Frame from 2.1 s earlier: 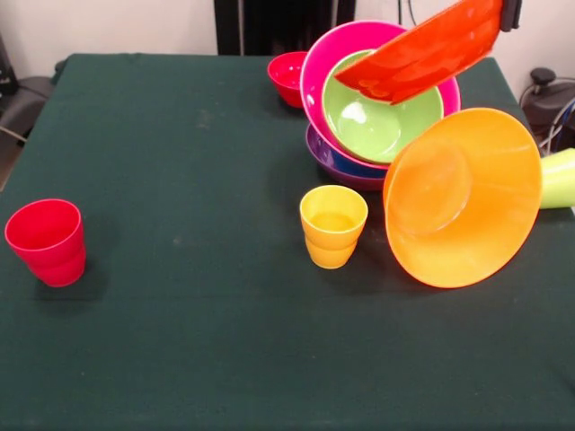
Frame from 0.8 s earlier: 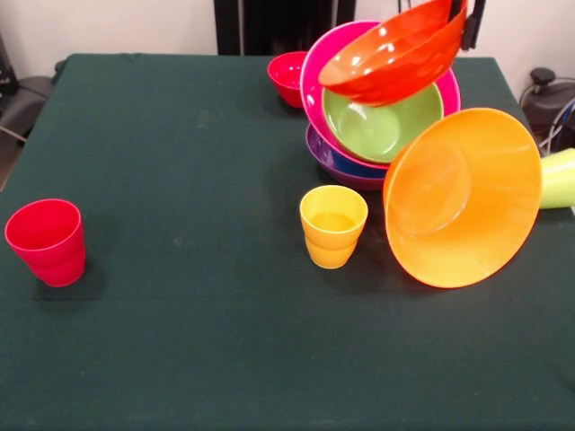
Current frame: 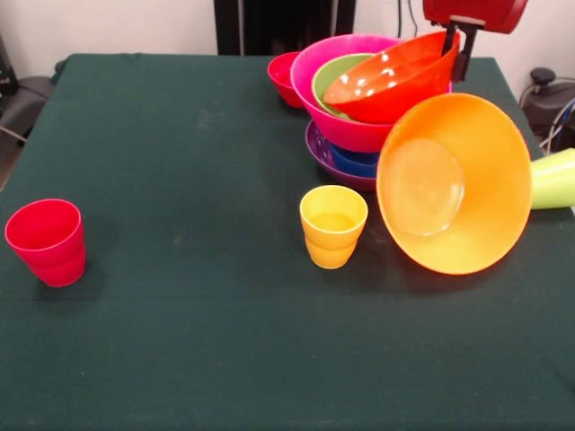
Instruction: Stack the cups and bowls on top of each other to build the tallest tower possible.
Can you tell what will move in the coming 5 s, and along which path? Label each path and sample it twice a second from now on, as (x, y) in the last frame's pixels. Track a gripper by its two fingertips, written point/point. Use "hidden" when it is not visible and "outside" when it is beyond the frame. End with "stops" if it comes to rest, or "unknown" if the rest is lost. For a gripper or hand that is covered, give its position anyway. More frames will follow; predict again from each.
red-orange shallow bowl: (394, 79) (394, 75) (393, 74) (388, 72) (372, 71) (364, 73) (367, 75) (369, 74) stops
light green bowl: (372, 91) (374, 92) (374, 92) (371, 91) (361, 88) (356, 87) (358, 88) stops
large yellow-orange bowl: (454, 183) (456, 183) (456, 181) (453, 180) (450, 179) (451, 179) (454, 178) (458, 176) (462, 173) stops
gripper: (456, 78)/(456, 78) (456, 74)/(456, 74) (456, 72)/(456, 72) (450, 72)/(450, 72) (426, 76)/(426, 76) (422, 80)/(415, 77) (432, 86)/(401, 77) (438, 82)/(405, 73) (469, 42)/(432, 33) outside (506, 5)/outside

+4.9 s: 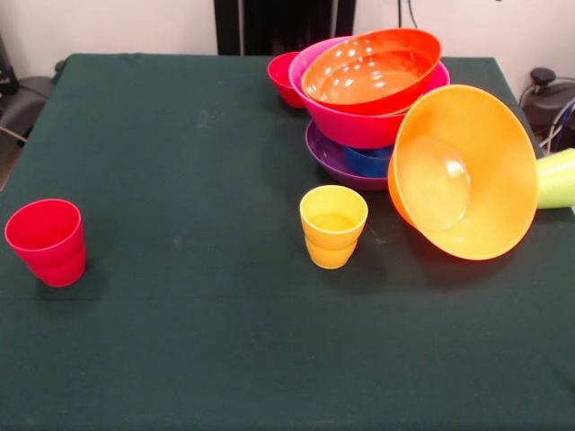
gripper: outside (511, 41)/(467, 33) (490, 98)/(446, 87) (459, 93)/(417, 80) (492, 18)/(441, 6) outside (508, 60)/(444, 48) (440, 149)/(387, 132) (404, 207)/(353, 191) (361, 236)/(310, 221) (343, 249)/(292, 234)

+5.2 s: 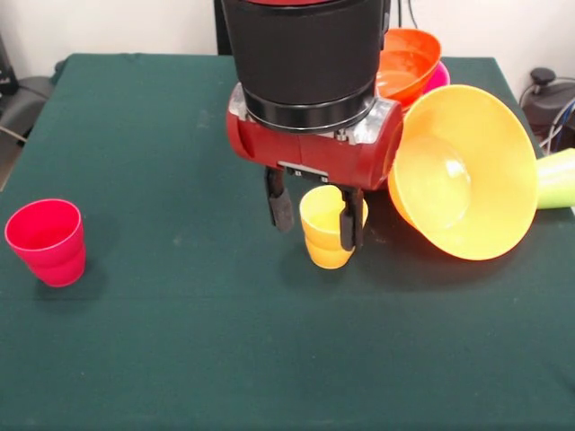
gripper: (346, 245)/(296, 231) (375, 229)/(324, 217) (402, 210)/(348, 199) (407, 212)/(353, 201) (402, 221)/(354, 210) (396, 219)/(351, 208) (388, 219)/(344, 208) (385, 237)/(340, 226) (382, 249)/(339, 238) (380, 242)/(340, 232) (376, 230)/(338, 220)

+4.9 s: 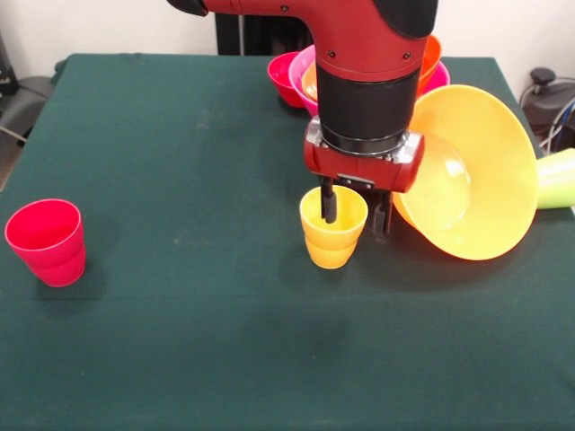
yellow cup: (333, 226) (333, 226) (333, 226) (333, 226) (333, 226) (329, 225) (322, 224) (320, 224) (320, 219) (326, 198) (337, 171)
gripper: (377, 232)/(339, 222) (368, 227)/(332, 216) (369, 235)/(333, 225) (380, 245)/(345, 236) (383, 239)/(349, 231) (366, 236)/(360, 234) (351, 233)/(351, 233) (350, 236)/(350, 236) (352, 231)/(352, 231) (361, 210)/(361, 210) (376, 183)/(376, 183)

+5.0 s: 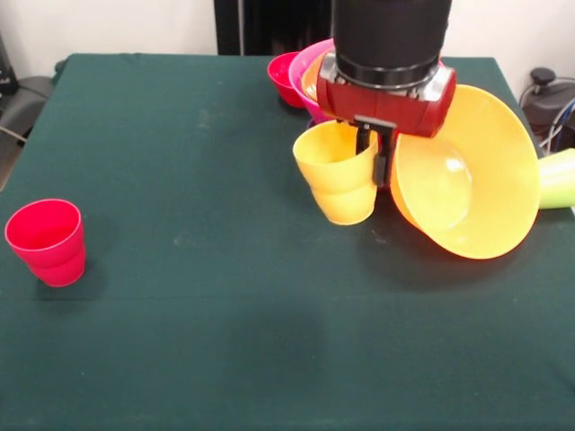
yellow cup: (337, 171) (349, 136) (370, 81) (400, 11) (401, 0) (385, 7) (367, 13) (360, 8) (360, 0) (359, 4) (358, 10)
gripper: (376, 183)/(376, 183) (393, 147)/(393, 147) (419, 89)/(419, 89) (454, 15)/(454, 15) outside outside (406, 29)/(406, 29) outside outside outside (389, 17)/(389, 17)

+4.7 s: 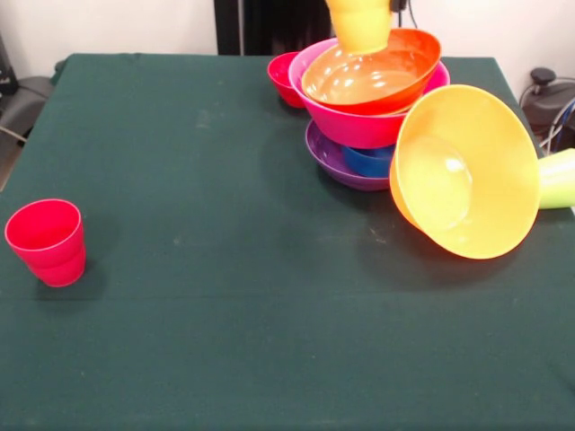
yellow cup: (358, 8) (358, 12) (370, 11) (384, 14) (387, 16) (384, 16) (384, 29) (389, 49) (389, 48) (366, 63) (350, 71)
gripper: (394, 9)/(394, 9) (389, 19)/(389, 19) (403, 14)/(403, 14) (420, 17)/(420, 17) (421, 22)/(421, 22) (416, 21)/(416, 21) (424, 23)/(401, 18) (430, 23)/(397, 16) (432, 20)/(399, 14) outside outside

